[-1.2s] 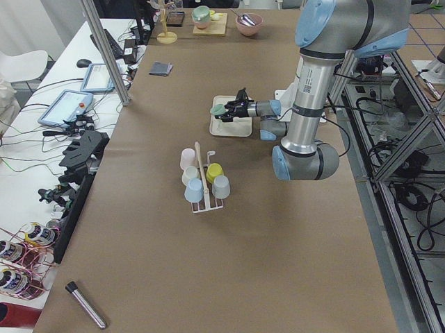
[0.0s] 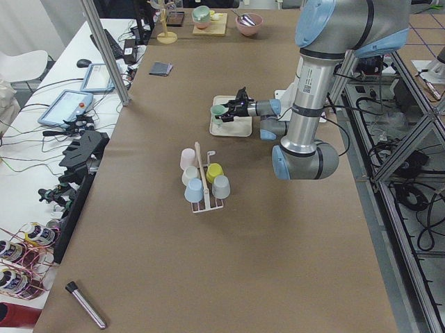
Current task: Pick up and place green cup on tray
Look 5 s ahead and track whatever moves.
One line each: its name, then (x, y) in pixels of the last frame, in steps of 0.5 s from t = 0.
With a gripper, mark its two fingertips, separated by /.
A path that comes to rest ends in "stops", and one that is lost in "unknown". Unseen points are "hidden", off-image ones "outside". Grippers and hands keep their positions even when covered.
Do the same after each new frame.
robot's left gripper: (216, 117)/(220, 107) (216, 116)/(220, 105) (213, 108)/(219, 97) (209, 101)/(216, 89) (188, 102)/(197, 91) (159, 116)/(169, 104) (143, 156)/(151, 139) (143, 210)/(148, 188) (150, 227)/(155, 204) (155, 224)/(157, 199) (157, 230)/(158, 204)

